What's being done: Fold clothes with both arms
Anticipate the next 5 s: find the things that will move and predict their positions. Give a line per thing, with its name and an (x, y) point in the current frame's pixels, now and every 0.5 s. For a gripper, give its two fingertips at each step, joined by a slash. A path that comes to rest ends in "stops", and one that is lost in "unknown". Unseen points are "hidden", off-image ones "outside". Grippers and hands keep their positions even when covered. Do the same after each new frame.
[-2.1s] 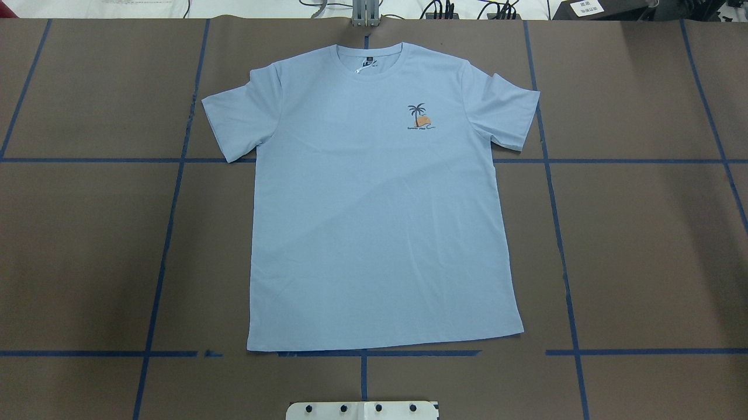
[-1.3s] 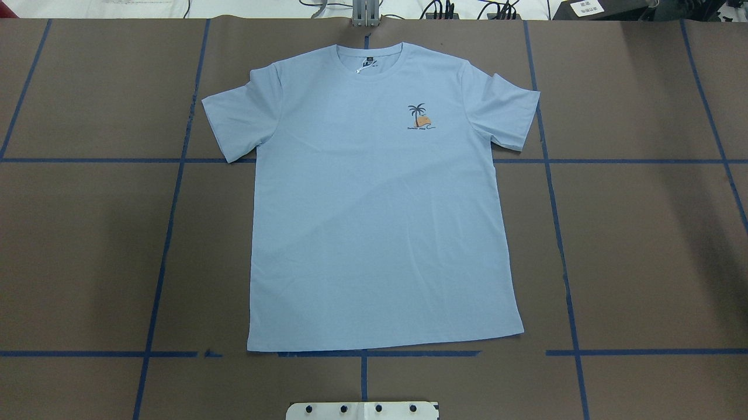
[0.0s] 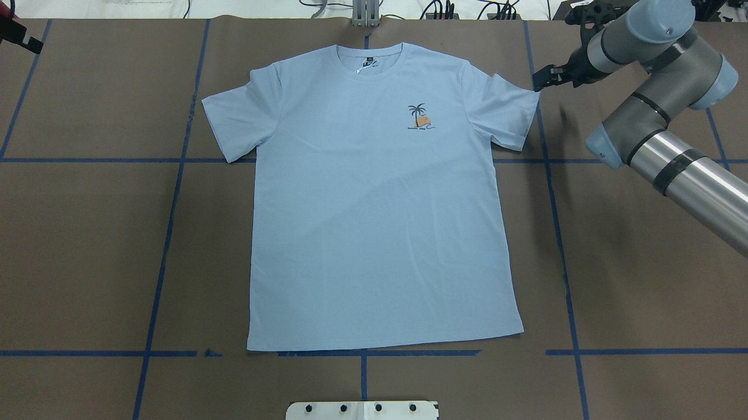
robot's left gripper: (3, 39)/(39, 49) (4, 39)/(40, 49) (5, 37)/(41, 47) (4, 38)/(39, 48) (4, 37)/(39, 47) (4, 36)/(39, 46) outside/(25, 37) outside/(26, 33) (49, 24)/(88, 34) (168, 66)/(207, 68) (179, 93)/(217, 91)
robot's right gripper: (536, 88)/(572, 84) (522, 96)/(555, 91) (525, 100)/(550, 96) (528, 98)/(541, 96) (525, 90)/(525, 90) (470, 93)/(470, 93) (428, 97)/(428, 97) (416, 89)/(420, 89) (409, 64)/(437, 68) (443, 65)/(485, 74) (472, 80)/(518, 85)

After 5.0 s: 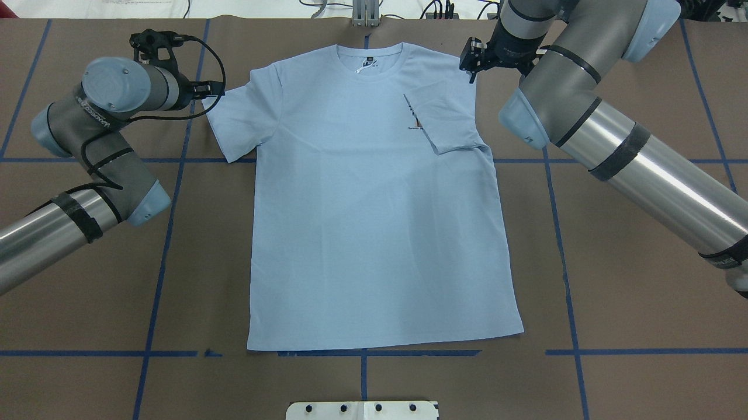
robot's left gripper: (179, 94)/(217, 91) (184, 99)/(222, 96) (190, 97)/(223, 95) (190, 95)/(222, 94) (191, 96)/(221, 94) (192, 98)/(222, 96) (197, 98)/(219, 97) (211, 96)/(213, 95) (218, 92)/(219, 92) (283, 86)/(284, 86) (332, 75)/(332, 75)

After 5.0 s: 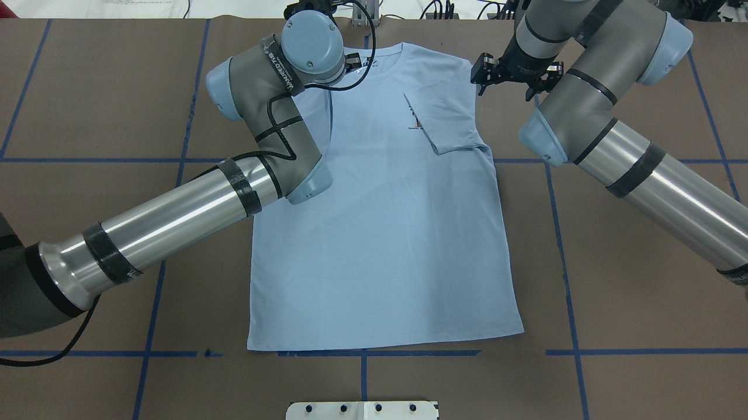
robot's left gripper: (331, 74)/(332, 74) (331, 68)/(345, 65) (305, 95)/(343, 88) (250, 140)/(293, 141) (221, 187)/(265, 192) (221, 196)/(265, 202) stops
robot's right gripper: (481, 92)/(525, 97) (482, 95)/(525, 100) (487, 111)/(530, 116) (518, 188)/(563, 195) (530, 284)/(574, 292) (515, 331)/(560, 336) (489, 330)/(534, 335) (489, 319)/(534, 325) (494, 317)/(530, 322) (500, 319)/(519, 321) (508, 318)/(509, 318)

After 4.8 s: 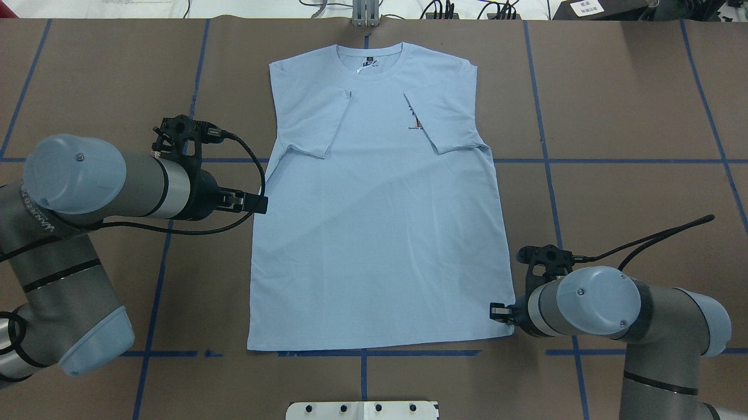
light blue t-shirt: (381, 204) (381, 204) (381, 204) (381, 204) (381, 204) (381, 204) (381, 204) (381, 204) (379, 204) (377, 206) (376, 223)
robot's left gripper: (221, 198)/(265, 205) (222, 205)/(266, 210) (235, 289)/(279, 284) (230, 339)/(277, 331) (232, 348)/(278, 340) (234, 341)/(279, 334) (235, 339)/(276, 332) (245, 338)/(269, 334) (257, 336)/(259, 336) (257, 337)/(258, 337) (249, 341)/(250, 341)
robot's right gripper: (508, 319)/(511, 319) (506, 316)/(508, 316) (502, 308)/(504, 308) (502, 304)/(503, 304) (502, 303)/(504, 303) (503, 303)/(504, 303) (503, 302)/(505, 302) (504, 299)/(505, 299) (504, 298)/(505, 298) (504, 298)/(506, 298) (524, 326)/(525, 326)

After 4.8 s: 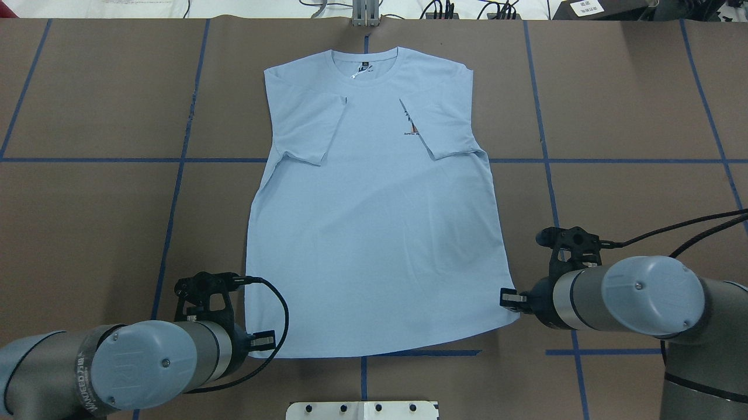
light blue t-shirt: (375, 209) (378, 237) (380, 265) (382, 240) (383, 209) (383, 194) (383, 182) (383, 171) stops
robot's left gripper: (253, 340)/(254, 340) (240, 353)/(241, 353) (224, 391)/(226, 391) (239, 327)/(241, 327) (247, 239)/(248, 239) (264, 163)/(266, 163) (260, 107)/(261, 107) (269, 95)/(270, 95) (277, 89)/(278, 89) (277, 90)/(284, 88) (265, 90)/(305, 84)
robot's right gripper: (512, 305)/(513, 305) (524, 366)/(525, 366) (528, 394)/(530, 395) (526, 319)/(527, 319) (530, 235)/(531, 236) (521, 162)/(522, 163) (511, 120)/(512, 120) (509, 103)/(510, 104) (501, 97)/(502, 97) (492, 91)/(501, 97) (480, 87)/(509, 105)

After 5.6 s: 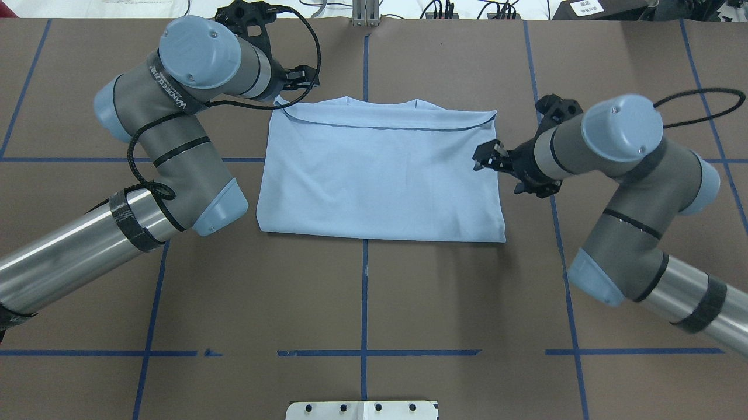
light blue t-shirt: (382, 173) (382, 173) (382, 173) (386, 180) (420, 236) (445, 281) (449, 293) (454, 306) (456, 313) stops
robot's left gripper: (265, 90)/(309, 85) (265, 98)/(308, 93) (263, 102)/(306, 98) (266, 107)/(309, 103) (265, 108)/(308, 104) (261, 110)/(304, 106) (266, 111)/(309, 107) (271, 186)/(313, 181) (288, 282)/(331, 269) (297, 293)/(335, 276) (303, 290)/(335, 273)
robot's right gripper: (477, 170)/(514, 190) (480, 217)/(517, 233) (485, 226)/(507, 235) (495, 236)/(496, 236) (523, 327)/(524, 327) outside outside (464, 317)/(508, 332) (457, 265)/(499, 283) (452, 260)/(494, 279) (448, 258)/(489, 277)

